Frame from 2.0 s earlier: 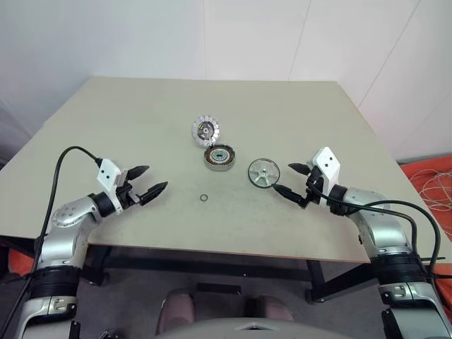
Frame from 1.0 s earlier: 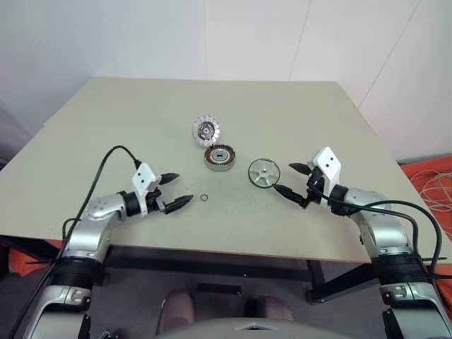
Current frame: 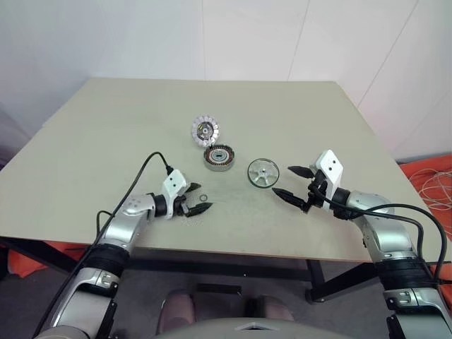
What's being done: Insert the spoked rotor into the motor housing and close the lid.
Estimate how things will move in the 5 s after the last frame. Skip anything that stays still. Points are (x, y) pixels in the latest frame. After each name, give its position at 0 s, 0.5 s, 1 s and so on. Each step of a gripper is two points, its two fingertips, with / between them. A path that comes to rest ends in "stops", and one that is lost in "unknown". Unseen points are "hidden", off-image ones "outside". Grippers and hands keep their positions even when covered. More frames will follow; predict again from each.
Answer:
small metal ring: (203, 198) (203, 196) (177, 173) hidden (134, 174) hidden hidden hidden hidden hidden hidden
motor housing with copper coils: (220, 157) (220, 157) (220, 157) (220, 157) (220, 157) (220, 157) (224, 158) (228, 158) stops
round motor lid with circuit board: (206, 131) (206, 131) (206, 131) (206, 131) (206, 131) (207, 131) (211, 130) (215, 130) (219, 130) (219, 130) hidden
spoked rotor: (263, 173) (263, 173) (263, 173) (263, 173) (263, 173) (265, 173) (268, 174) (273, 175) stops
left gripper: (201, 186)/(213, 203) (203, 192)/(206, 197) (176, 170)/(180, 174) (133, 165)/(137, 166) (120, 169)/(144, 172) (136, 153)/(162, 161) (175, 149)/(186, 165) (204, 150)/(200, 171) (228, 151)/(211, 177) (230, 153)/(215, 179) (227, 155)/(218, 173)

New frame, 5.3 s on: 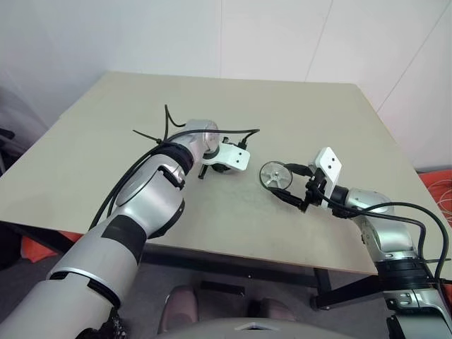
motor housing with copper coils: (230, 159) (232, 167) (226, 183) (222, 192) (219, 198) (216, 199) (213, 198) stops
round motor lid with circuit board: hidden (217, 139) (215, 149) (214, 155) (214, 159) (212, 161) (208, 161) stops
spoked rotor: (276, 176) (276, 176) (275, 175) (274, 175) (274, 175) (272, 174) (268, 173) stops
left gripper: (226, 156)/(220, 169) (228, 163)/(221, 175) (220, 180)/(213, 192) (216, 185)/(207, 198) (214, 187)/(203, 202) (219, 186)/(200, 212) (202, 177)/(200, 202) (150, 156)/(173, 167) (118, 158)/(147, 161) (118, 167)/(146, 168) (126, 171)/(137, 172)

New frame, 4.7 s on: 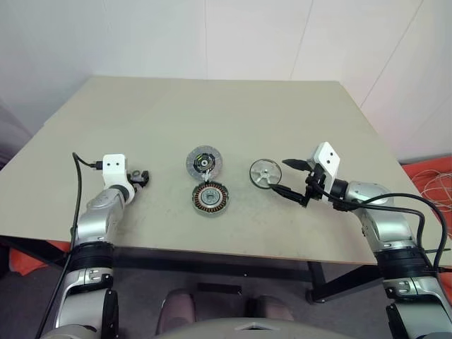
small metal ring: (136, 174) hidden hidden (162, 177) (196, 186) (206, 186) (213, 187) (211, 191) (214, 192) stops
left gripper: (120, 170)/(146, 172) (130, 172)/(136, 171) (140, 172)/(145, 172) (162, 174)/(164, 181) (197, 181)/(195, 191) (207, 181)/(206, 190) (214, 182)/(212, 192) (211, 186)/(210, 195) (214, 187)/(213, 196) (216, 185)/(216, 197) (217, 174)/(217, 197)
right gripper: (282, 161)/(268, 184) (282, 161)/(268, 184) (282, 160)/(268, 184) (282, 159)/(269, 183) (281, 163)/(269, 187) (274, 174)/(265, 199) stops

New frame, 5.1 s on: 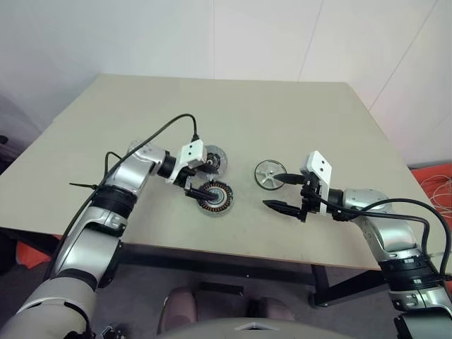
round motor lid with circuit board: (210, 162) (204, 162) stops
spoked rotor: (270, 174) (265, 174) (264, 173) (262, 173) (262, 173) (262, 173) (262, 173) (263, 173) (263, 173) (262, 172) (257, 170)
left gripper: (218, 172)/(218, 197) (180, 165)/(189, 189) (163, 168)/(177, 189) (149, 170)/(167, 187) (152, 170)/(169, 187) (154, 169)/(171, 185) (156, 170)/(172, 190) (162, 179)/(172, 204) (167, 178)/(176, 205) stops
right gripper: (273, 177)/(262, 201) (246, 167)/(236, 192) (222, 176)/(217, 189) (204, 187)/(203, 190) (205, 191)/(203, 194) (204, 178)/(202, 181) (225, 173)/(222, 178) (290, 163)/(280, 168) (278, 167)/(278, 174) (269, 171)/(276, 178) (268, 173)/(272, 178)

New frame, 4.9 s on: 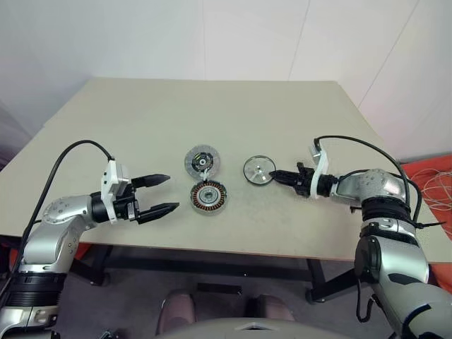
spoked rotor: (259, 170) (249, 169) (219, 162) (210, 186) (208, 190) (208, 192) stops
left gripper: (170, 177)/(179, 204) (157, 187)/(167, 213) (150, 181)/(161, 206) (150, 180)/(161, 205) (151, 179)/(163, 203) (153, 178)/(164, 203) (155, 177)/(167, 201) (158, 177)/(169, 201) stops
right gripper: (269, 173)/(273, 178) (261, 172)/(266, 177) (231, 165)/(237, 170) (223, 186)/(227, 192) (219, 183)/(227, 192) (219, 175)/(231, 189) (227, 166)/(244, 180) (218, 167)/(223, 174) (209, 184)/(210, 187) (214, 191)/(215, 194) (231, 186)/(234, 198)

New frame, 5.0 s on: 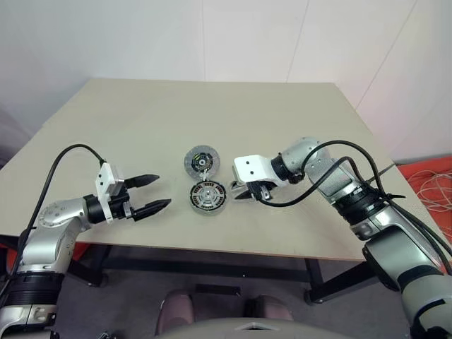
motor housing with copper coils: (208, 198) (207, 198) (206, 197) (207, 194) (206, 194) (206, 190) (195, 189) stops
round motor lid with circuit board: (202, 162) (201, 162) (201, 162) (213, 158) (210, 159) (211, 157) (216, 159) hidden hidden (217, 161) (218, 161)
spoked rotor: (208, 196) (207, 196) (206, 195) (207, 192) (206, 191) (205, 186) (195, 186) stops
left gripper: (160, 177)/(172, 201) (160, 178)/(172, 201) (160, 177)/(173, 200) (161, 174)/(174, 197) (162, 174)/(175, 197) (162, 172)/(175, 195) (162, 172)/(175, 194) (158, 172)/(172, 194) (152, 172)/(167, 194) (147, 172)/(161, 194) (143, 171)/(159, 193)
right gripper: (231, 186)/(234, 198) (221, 185)/(245, 201) (220, 184)/(239, 200) (223, 167)/(225, 198) (220, 166)/(223, 197) (221, 155)/(226, 187) (210, 161)/(208, 187) (205, 167)/(205, 187) (202, 170)/(215, 190) (198, 172)/(226, 192) (200, 181)/(230, 198)

